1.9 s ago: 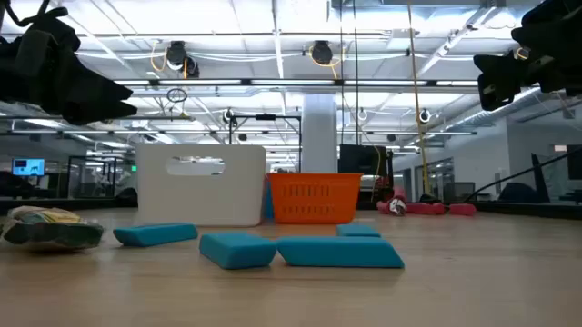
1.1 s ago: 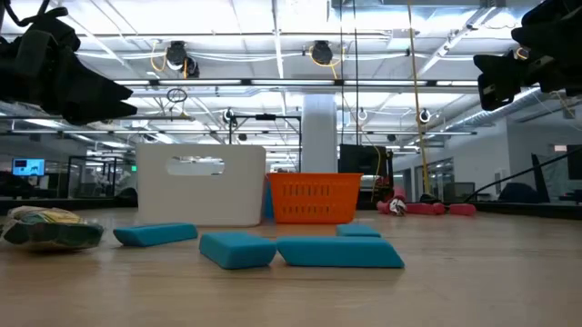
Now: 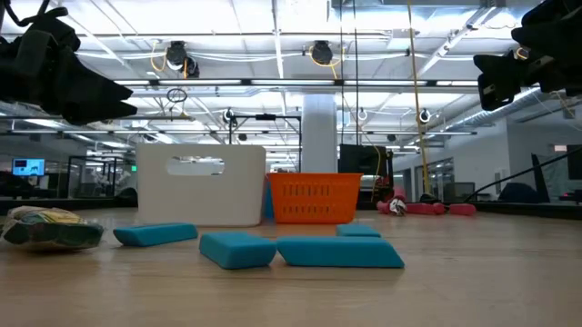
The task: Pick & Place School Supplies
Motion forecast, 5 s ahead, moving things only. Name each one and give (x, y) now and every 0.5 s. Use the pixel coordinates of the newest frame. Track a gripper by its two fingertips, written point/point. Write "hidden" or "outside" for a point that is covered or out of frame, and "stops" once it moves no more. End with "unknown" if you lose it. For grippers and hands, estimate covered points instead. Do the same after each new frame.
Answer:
pink-handled craft tool: (454, 209) (454, 209) (454, 209) (454, 209) (454, 209) (454, 209) (454, 209) (454, 209) (452, 208) (441, 198) (416, 174)
pink-handled tool with metal tip: (416, 208) (416, 208) (416, 208) (416, 208) (416, 208) (416, 208) (416, 208) (416, 208) (414, 208) (410, 208) (404, 208)
robot's right gripper: (513, 68)/(479, 89) (512, 45)/(477, 66) (512, 25)/(477, 53) (435, 87)/(441, 97) (398, 123)/(415, 126) (440, 184)/(461, 181) (450, 208)/(473, 207) (453, 213)/(472, 212) (456, 212)/(468, 212) (454, 210)/(458, 210) (429, 188)/(433, 189)

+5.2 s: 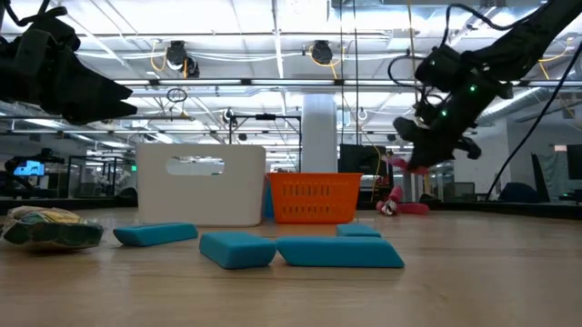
pink-handled craft tool: (406, 164) (371, 134) (346, 87) (314, 111) (293, 153) (293, 171) hidden hidden hidden hidden hidden
robot's left gripper: (138, 109)/(133, 93) (138, 109)/(133, 93) (138, 109)/(133, 93) (141, 90)/(136, 66) stops
robot's right gripper: (409, 169)/(413, 170) (374, 139)/(377, 140) (347, 94)/(349, 96) (319, 116)/(321, 118) (299, 162)/(301, 163) (304, 178)/(307, 179) (302, 177)/(307, 178) (298, 166)/(305, 168) (340, 135)/(351, 136) (387, 162)/(401, 162) (390, 184)/(410, 187)

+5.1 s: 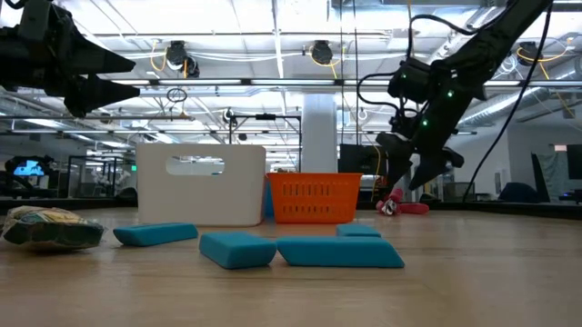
pink-handled pliers: (389, 203) (389, 203) (388, 203) (388, 203) (386, 203) (385, 203) (386, 204) (388, 204) (383, 199) (376, 192) (363, 177)
robot's right gripper: (389, 185)/(410, 189) (380, 182)/(401, 188) (375, 198)/(396, 203) (367, 195)/(387, 202) (369, 195)/(385, 202) (370, 196)/(383, 201) (371, 196)/(381, 200) (373, 197)/(380, 200) (373, 197)/(379, 199) (358, 184)/(364, 186) (347, 169)/(351, 172)

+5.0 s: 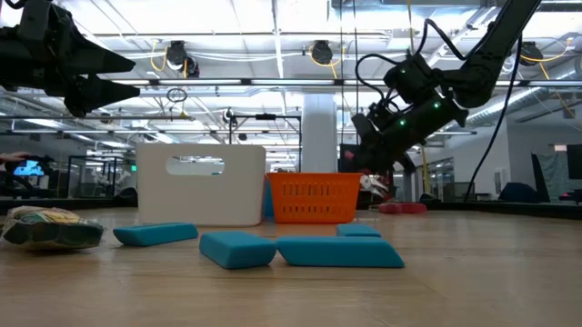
pink-handled pliers: (363, 177) (353, 166) (334, 145) (316, 120) (300, 122) (282, 149) (277, 165) (276, 163) (277, 166) (279, 174) (279, 175)
robot's right gripper: (347, 169)/(351, 172) (337, 155)/(341, 158) (324, 134)/(327, 138) (307, 109)/(310, 112) (297, 103)/(301, 106) (267, 137)/(270, 140) (277, 166)/(281, 167) (277, 160)/(281, 160) (271, 165)/(274, 165) (268, 166)/(271, 168) (267, 166)/(270, 168)

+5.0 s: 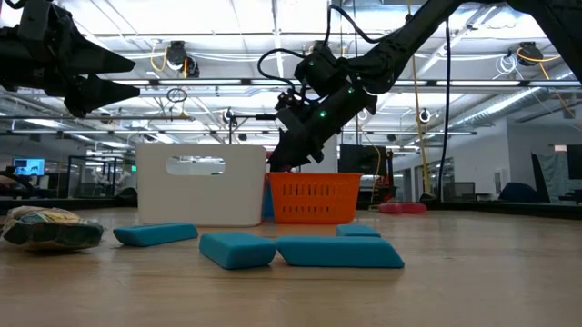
pink-handled tool with metal tip: (400, 208) (400, 208) (400, 208) (400, 208) (400, 208) (399, 208) (399, 208) (398, 208) (392, 206) (373, 194) (356, 176)
robot's right gripper: (267, 166)/(270, 168) (266, 166)/(273, 169) (299, 167)/(309, 166) (354, 181)/(364, 179) (389, 196)/(401, 194) (402, 209)/(415, 208) (404, 212)/(413, 212) (406, 213)/(412, 212) (401, 210)/(404, 210) (380, 197)/(383, 198) (362, 179)/(365, 180)

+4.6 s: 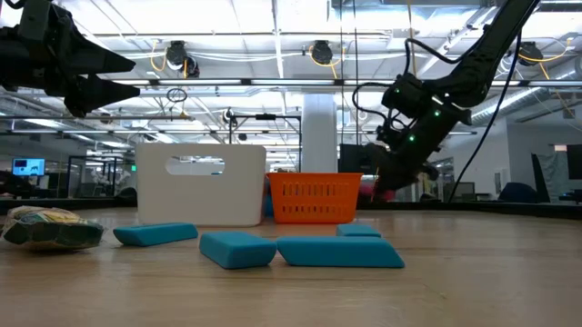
pink-handled tool with metal tip: (369, 191) (353, 173) (336, 155) (324, 143) (313, 135) (296, 140) (282, 161) hidden hidden hidden hidden
robot's right gripper: (376, 194)/(380, 195) (357, 174)/(360, 175) (339, 157)/(342, 158) (329, 149)/(331, 150) (322, 140)/(324, 141) (304, 139)/(306, 140) (289, 180)/(291, 181) (289, 187)/(292, 188) (285, 177)/(294, 179) (279, 100)/(283, 104) (311, 65)/(298, 77)

